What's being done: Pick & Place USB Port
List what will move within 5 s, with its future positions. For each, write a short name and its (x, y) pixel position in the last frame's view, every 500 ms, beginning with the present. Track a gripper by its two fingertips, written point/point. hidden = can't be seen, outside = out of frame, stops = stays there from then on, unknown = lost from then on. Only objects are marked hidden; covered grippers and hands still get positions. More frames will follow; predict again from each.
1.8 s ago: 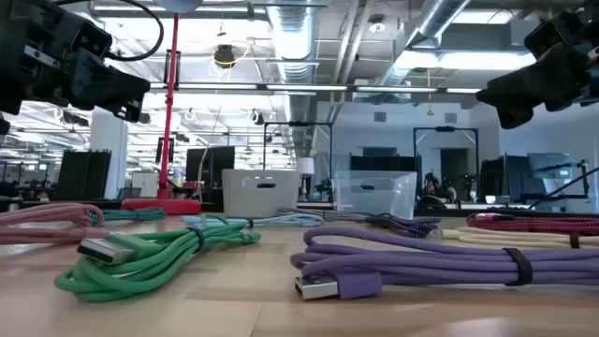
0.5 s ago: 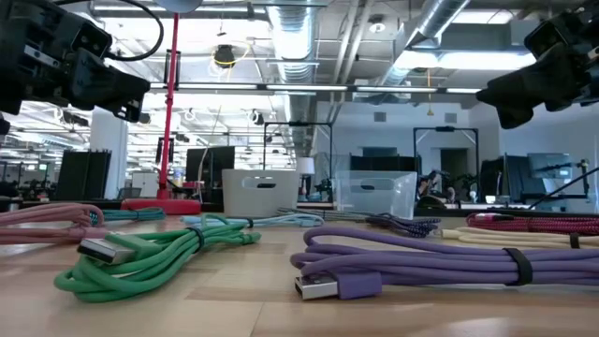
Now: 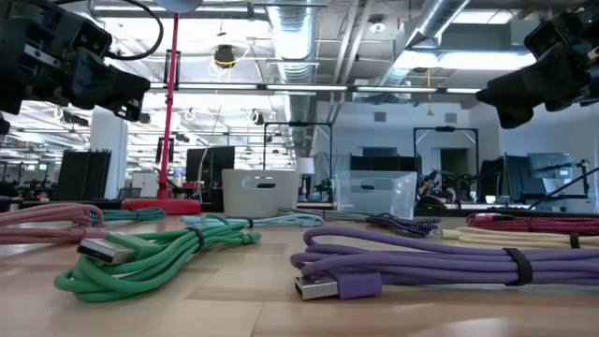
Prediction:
robot's left gripper: (149, 86)/(147, 85) (149, 83)/(147, 82) (154, 64)/(152, 63) (155, 60)/(154, 59) (180, 103)/(179, 101) (209, 102)/(208, 101) stops
robot's right gripper: (485, 93)/(475, 101) (481, 93)/(473, 100) (471, 78)/(465, 85) (468, 69)/(463, 77) (443, 83)/(441, 90) (417, 73)/(416, 77) (417, 95)/(416, 99) (392, 127)/(392, 129) (358, 180)/(359, 177) (347, 200)/(351, 194) (346, 202)/(350, 196)

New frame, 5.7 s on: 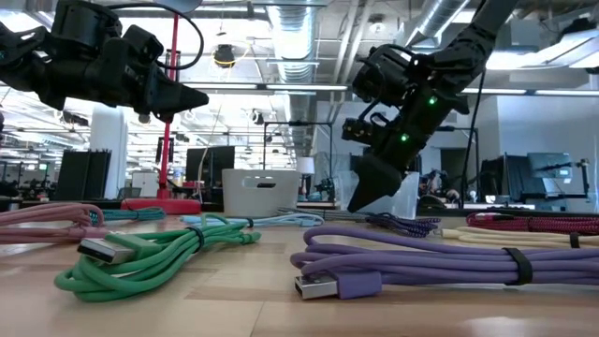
grey braided USB cable: (329, 215) (328, 215) (328, 212) (338, 175) (383, 145) (419, 147) (431, 160) (439, 174) (436, 188) (433, 201) (420, 205)
clear plastic bin: (377, 195) (414, 193) (430, 194) (431, 195) (431, 195) (431, 195) (431, 195) (431, 195) (431, 195) (431, 195) (420, 195)
robot's right gripper: (352, 213)/(357, 208) (354, 231)/(356, 228) (350, 224)/(350, 223) (357, 162)/(357, 162) (411, 131)/(411, 131) (457, 126)/(457, 126) (456, 142)/(456, 142) (458, 161)/(458, 161) (451, 164)/(451, 161) (484, 154)/(484, 154) (495, 179)/(495, 179)

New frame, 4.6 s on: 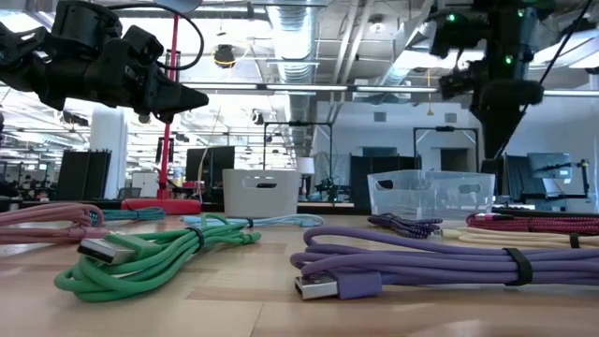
grey braided USB cable: (432, 204) (417, 205) (402, 206) (391, 206) (384, 207) (378, 208) stops
clear plastic bin: (431, 195) (417, 195) (402, 195) (391, 196) (387, 196) stops
dark purple braided USB cable: (405, 225) (405, 225) (405, 225) (405, 225) (405, 225) (405, 225) (404, 225) (404, 225) (403, 216) (403, 206) (407, 168)
pale yellow USB cable: (537, 239) (537, 239) (537, 239) (537, 239) (537, 239) (537, 239) (537, 239) (537, 239) (546, 238) (557, 238) (560, 238)
robot's right gripper: (489, 159)/(489, 159) (496, 183)/(496, 183) (440, 185)/(440, 185) (421, 175)/(421, 175) (420, 182)/(420, 182) (405, 170)/(405, 170) (398, 170)/(401, 175) (386, 213)/(394, 219) (381, 232)/(385, 234) (382, 211)/(382, 211) (385, 152)/(385, 153)

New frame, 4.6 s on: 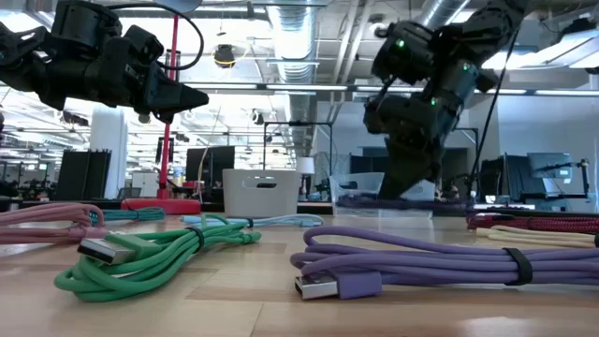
dark purple braided USB cable: (403, 204) (408, 158) (406, 131) (394, 136) (389, 159) (389, 170) (388, 185) (387, 199) stops
robot's right gripper: (382, 201)/(382, 201) (387, 142)/(387, 142) (391, 121)/(391, 121) (379, 130)/(379, 130) (371, 153)/(371, 153) (368, 167)/(368, 167) (369, 168)/(370, 167) (368, 165)/(370, 163) (365, 123)/(367, 122) (381, 132)/(383, 131) (449, 141)/(454, 141)

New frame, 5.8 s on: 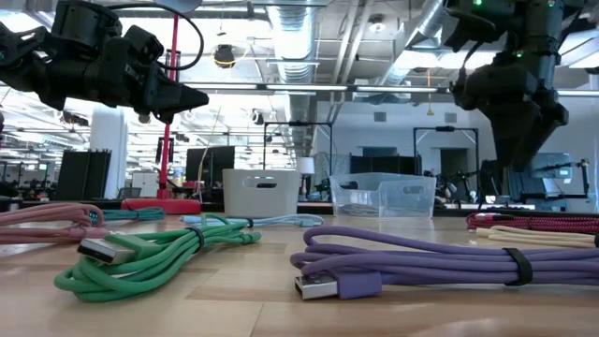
red braided USB cable: (537, 224) (537, 224) (537, 224) (537, 224) (529, 219) (484, 190) (438, 157) (403, 133) (386, 145) (377, 173) (378, 188)
robot's right gripper: (504, 167)/(518, 171) (514, 189)/(529, 192) (539, 220)/(551, 218) (549, 232)/(554, 230) (553, 227)/(554, 227) (481, 188)/(481, 188) (436, 156)/(436, 156) (401, 132)/(401, 132) (394, 146)/(394, 146) (378, 175)/(378, 175) (379, 178)/(380, 174)

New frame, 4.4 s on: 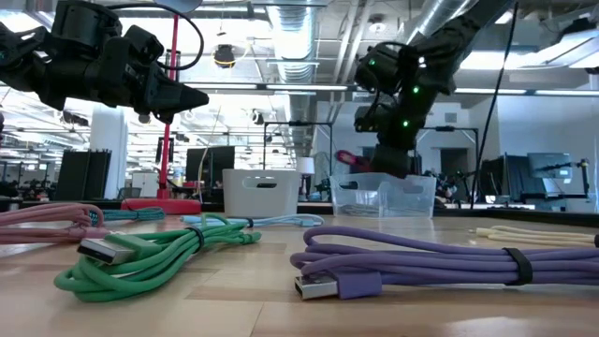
red braided USB cable: (377, 169) (378, 185) (379, 201) stops
robot's right gripper: (378, 172)/(378, 172) (379, 178)/(380, 175) (384, 172)/(385, 164) (402, 127)/(405, 124) (444, 113)/(446, 116) (511, 115)/(514, 123) outside outside outside outside outside

